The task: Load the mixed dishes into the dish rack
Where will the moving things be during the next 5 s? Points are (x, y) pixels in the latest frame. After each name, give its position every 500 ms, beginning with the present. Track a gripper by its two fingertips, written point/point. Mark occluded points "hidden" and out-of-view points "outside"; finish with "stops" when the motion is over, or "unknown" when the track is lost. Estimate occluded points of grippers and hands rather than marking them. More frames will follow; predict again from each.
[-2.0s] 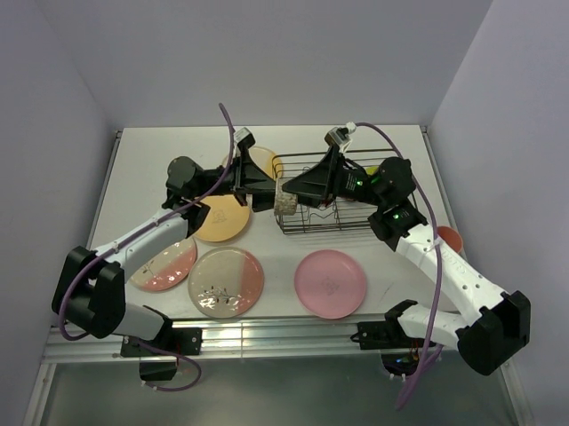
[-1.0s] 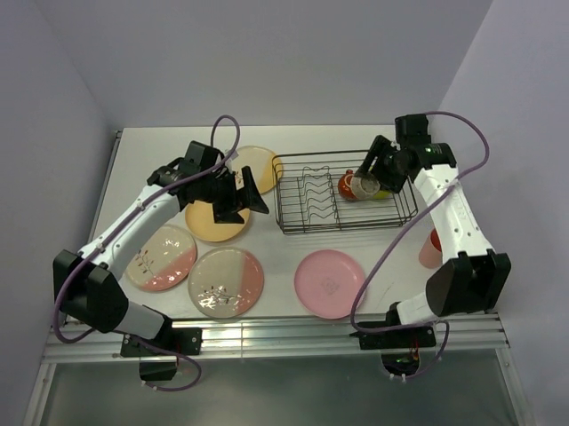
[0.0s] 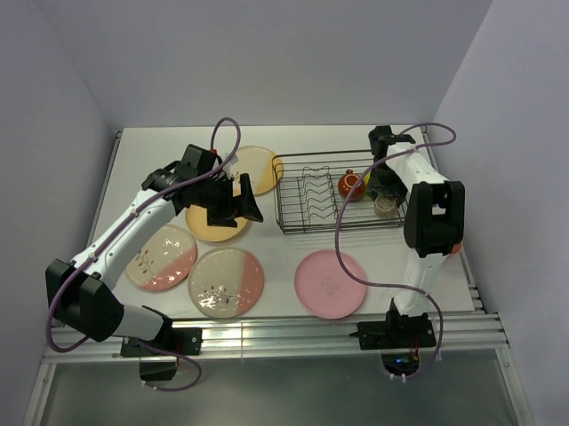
tall pink cup: (442, 247) (442, 247) (442, 247) (442, 247) (442, 247) (442, 247) (442, 247) (440, 249) (432, 217) (381, 182) (319, 178)
robot's left gripper: (238, 225)/(262, 219) (236, 229)/(261, 223) (235, 231)/(260, 225) (234, 234)/(259, 228) (232, 237)/(257, 231) (235, 238)/(260, 231) (234, 240)/(258, 234) (234, 240)/(258, 234) (244, 235)/(266, 228) (272, 207)/(282, 202) (285, 200)/(290, 194)
robot's right gripper: (378, 201)/(399, 206) (381, 204)/(401, 208) (381, 207)/(406, 210) (369, 173)/(393, 178) (381, 189)/(405, 197) (406, 229)/(429, 243) (422, 221)/(444, 236) (421, 240)/(438, 251) (436, 210)/(437, 210) (356, 180)/(357, 181) (323, 163)/(323, 163)

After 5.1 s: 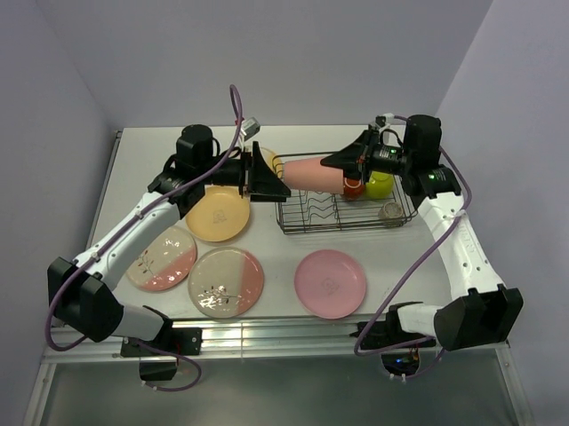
tall pink cup: (315, 175) (313, 181) (312, 191) (313, 189) (315, 188) (322, 170) (334, 178) (345, 193) (355, 207) (359, 209) (362, 209)
robot's left gripper: (286, 199)/(291, 193) (293, 197)/(299, 187) (301, 187)/(304, 175) (304, 193)/(307, 181) (303, 193)/(306, 183) (306, 181)/(313, 173) (318, 176)/(337, 177) (332, 191)/(352, 196) (341, 208)/(360, 215) (342, 207)/(369, 217) (347, 204)/(373, 214)
robot's right gripper: (321, 162)/(321, 163) (320, 166)/(320, 167) (320, 182)/(320, 183) (323, 175)/(322, 176) (325, 176)/(325, 177) (329, 170)/(332, 190) (383, 199)/(403, 214) (384, 217)/(405, 231) (382, 220)/(403, 235) stops

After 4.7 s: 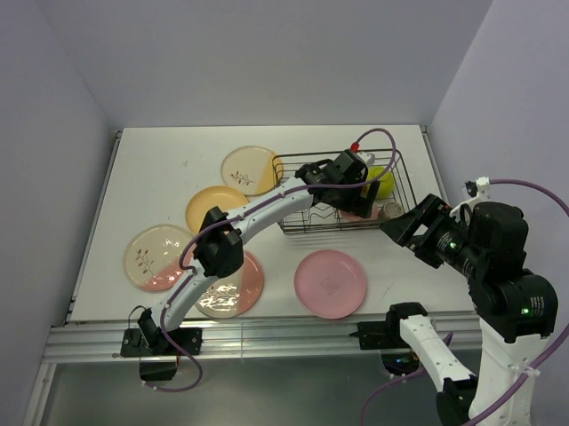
cream and yellow plate with twig pattern: (252, 170) (252, 170) (252, 170) (252, 170) (252, 170) (252, 170) (252, 170) (251, 170) (249, 170) (240, 169) (234, 167)
robot's left gripper: (343, 206)/(370, 216) (350, 203)/(376, 213) (344, 186)/(371, 194) (318, 155)/(347, 160) (199, 162)/(227, 153) (209, 166)/(229, 160) (212, 168)/(224, 165) (215, 173)/(221, 172) (218, 173)/(218, 173) (202, 170)/(202, 170) (204, 170)/(204, 170)
robot's right gripper: (382, 222)/(403, 236) (381, 223)/(402, 238) (380, 225)/(401, 239) (366, 225)/(386, 238) (343, 213)/(362, 224) (342, 219)/(362, 229) (349, 227)/(371, 237) (347, 226)/(369, 235) (340, 222)/(362, 230) (310, 195)/(335, 196) (263, 188)/(287, 179)

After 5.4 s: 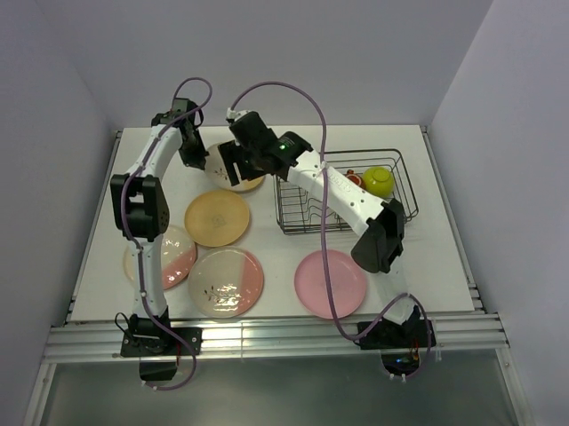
cream and yellow plate with twig pattern: (235, 167) (226, 172) (219, 177) (219, 178) (219, 177) (220, 176) (221, 176) (221, 175) (219, 166) (214, 138) (235, 128)
robot's left gripper: (203, 168)/(203, 168) (193, 174)/(193, 174) (189, 167)/(189, 167) (183, 179)/(197, 171) (182, 202)/(194, 187) (197, 201)/(205, 183) (200, 192)/(203, 176) (203, 182)/(203, 178) (202, 173)/(202, 169) (193, 142)/(192, 138) (212, 134)/(211, 131)
robot's right gripper: (232, 179)/(255, 169) (208, 194)/(231, 197) (200, 198)/(223, 213) (189, 175)/(212, 189) (215, 168)/(239, 181) (239, 166)/(260, 181) (257, 164)/(277, 180) (263, 162)/(282, 179) (264, 168)/(284, 184) (263, 160)/(286, 175) (265, 159)/(279, 176)

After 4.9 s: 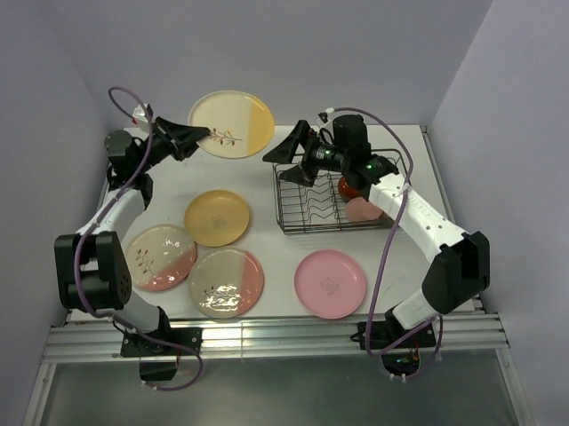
cream and yellow plate with twig pattern: (231, 124) (262, 160) (275, 173) (280, 175) (300, 146) (325, 153) (325, 159) (324, 152) (319, 155) (316, 157) (313, 159)
robot's left gripper: (208, 132)/(207, 129) (236, 168)/(236, 165) (249, 180)/(249, 177) (251, 192)/(253, 181) (210, 189)/(226, 178) (206, 214)/(223, 205) (202, 212)/(220, 204) (202, 213)/(220, 204) (200, 212)/(218, 203) (198, 215)/(216, 206) (195, 220)/(213, 210)
robot's right gripper: (264, 158)/(279, 175) (281, 157)/(286, 169) (286, 172)/(286, 174) (287, 180)/(287, 180) (313, 145)/(314, 143) (336, 154)/(337, 152) (331, 156)/(331, 154) (329, 149)/(329, 146) (325, 154)/(325, 152) stops

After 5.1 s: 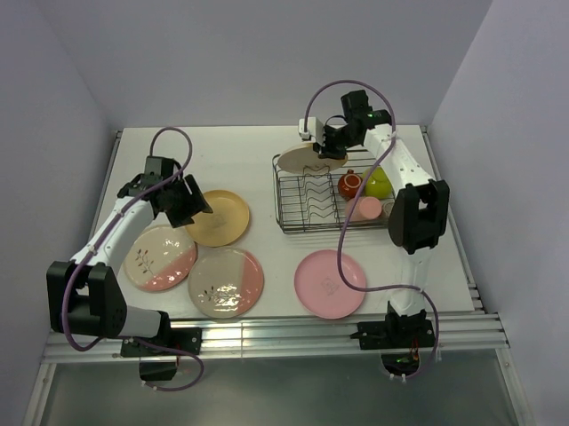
plain yellow plate: (217, 218) (217, 218) (217, 218) (217, 218) (217, 218) (217, 218) (217, 218) (218, 211) (221, 195) (221, 182) (221, 180)
cream and pink plate with twig pattern: (226, 282) (226, 282) (226, 282) (226, 282) (226, 282) (226, 282) (224, 287) (224, 278) (228, 250) (227, 235) (224, 233)
robot's left gripper: (194, 221)/(211, 210) (188, 225)/(204, 213) (174, 211)/(191, 199) (151, 241)/(169, 227) (158, 233)/(175, 219) (166, 234)/(182, 220) (175, 233)/(190, 220) (177, 233)/(192, 219) (185, 232)/(198, 219) (199, 249)/(212, 232) (209, 266)/(223, 244)
robot's right gripper: (319, 157)/(319, 154) (315, 161)/(319, 135) (307, 148)/(318, 120) (242, 163)/(263, 144) (239, 266)/(264, 248) (250, 278)/(271, 268) (255, 281)/(264, 277) (253, 267)/(253, 267) (262, 226)/(262, 226) (261, 225)/(261, 225) (254, 225)/(254, 225)

